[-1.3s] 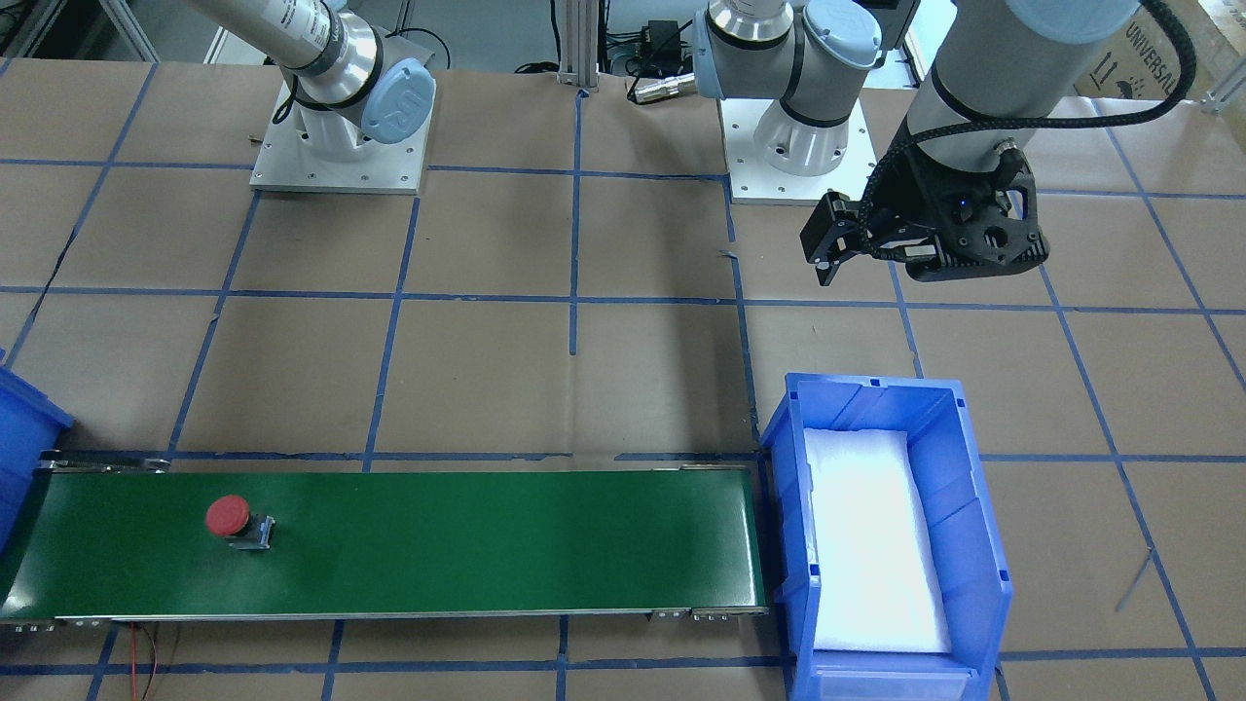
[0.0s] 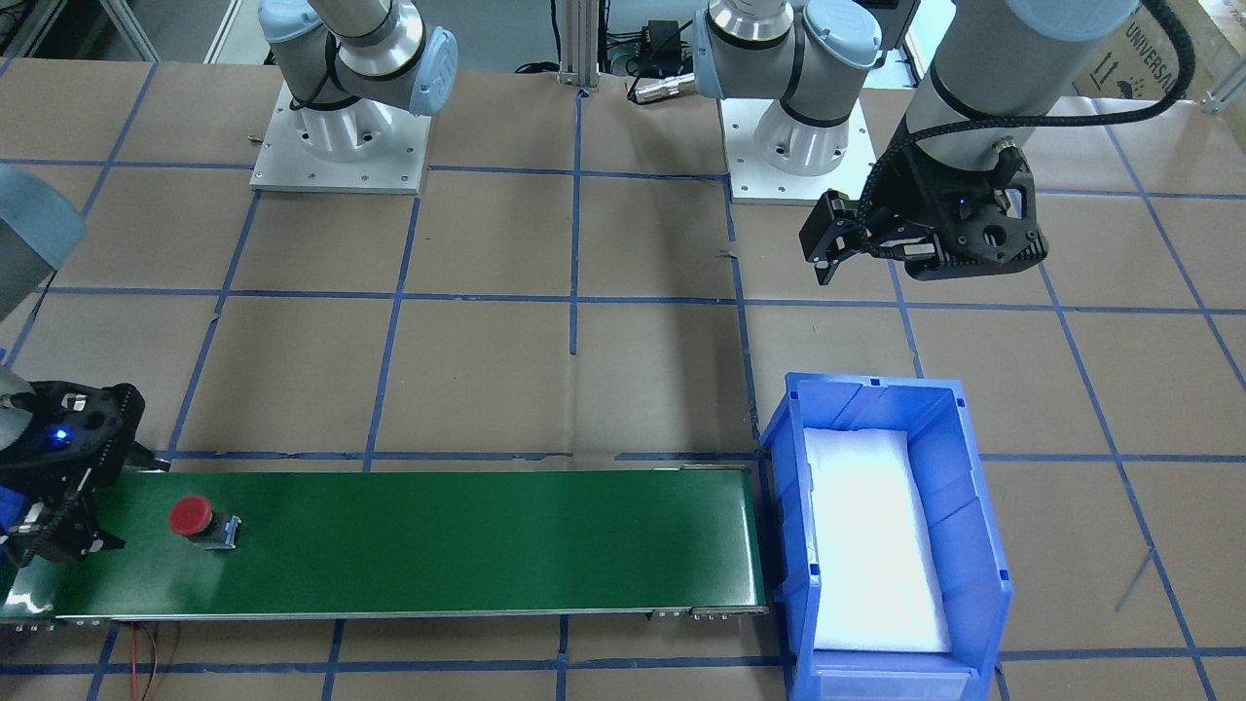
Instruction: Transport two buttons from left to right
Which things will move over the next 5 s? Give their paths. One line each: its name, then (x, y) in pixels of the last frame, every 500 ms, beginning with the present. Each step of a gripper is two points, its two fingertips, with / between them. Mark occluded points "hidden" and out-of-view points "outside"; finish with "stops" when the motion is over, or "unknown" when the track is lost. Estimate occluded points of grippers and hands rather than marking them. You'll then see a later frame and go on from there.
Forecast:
red push button: (200, 522) (189, 522) (177, 523) (165, 524) hidden hidden hidden hidden hidden hidden hidden
robot's right gripper: (145, 460)/(115, 540) (170, 478)/(144, 558) (176, 490)/(149, 570) (184, 494)/(156, 573) (178, 518)/(160, 568) (65, 539)/(49, 573) outside outside outside outside outside

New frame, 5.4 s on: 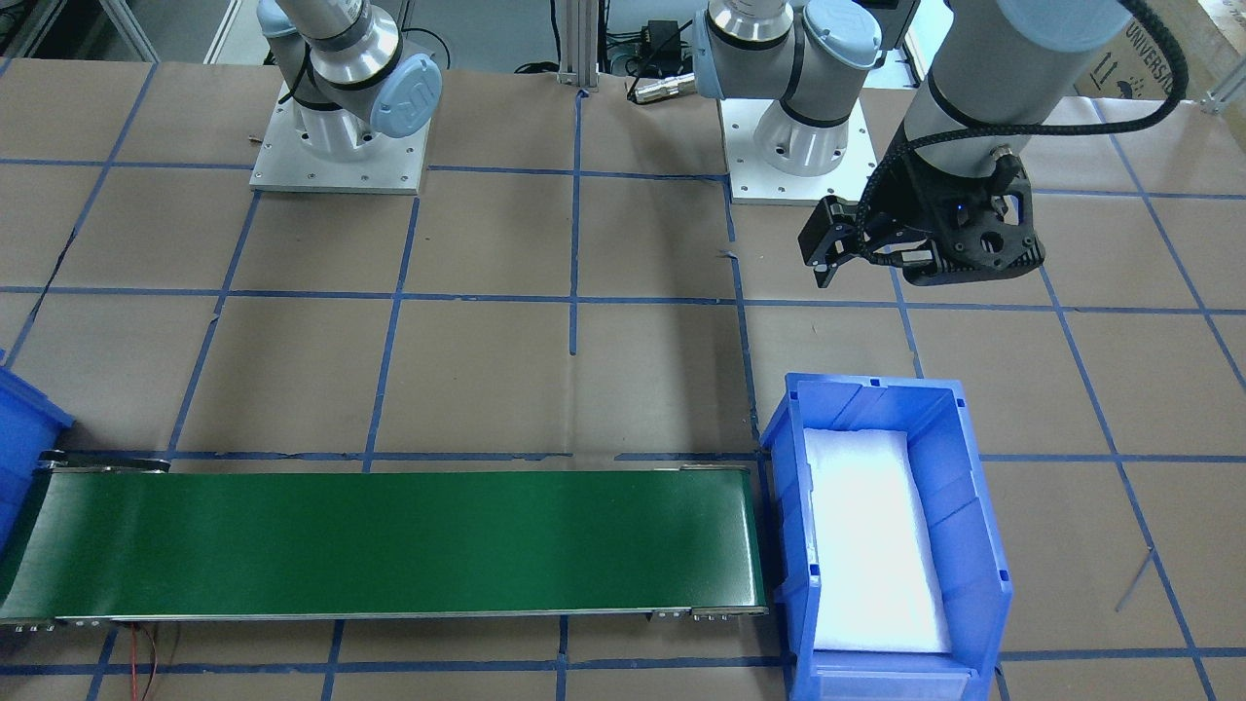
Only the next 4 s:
robot's right gripper: outside (21, 267)/outside (264, 223)/(182, 292) (336, 217)/(236, 264) (335, 194)/(225, 220) (335, 202)/(223, 217) (343, 220)/(236, 220) (343, 246)/(241, 239) (339, 250)/(237, 242)

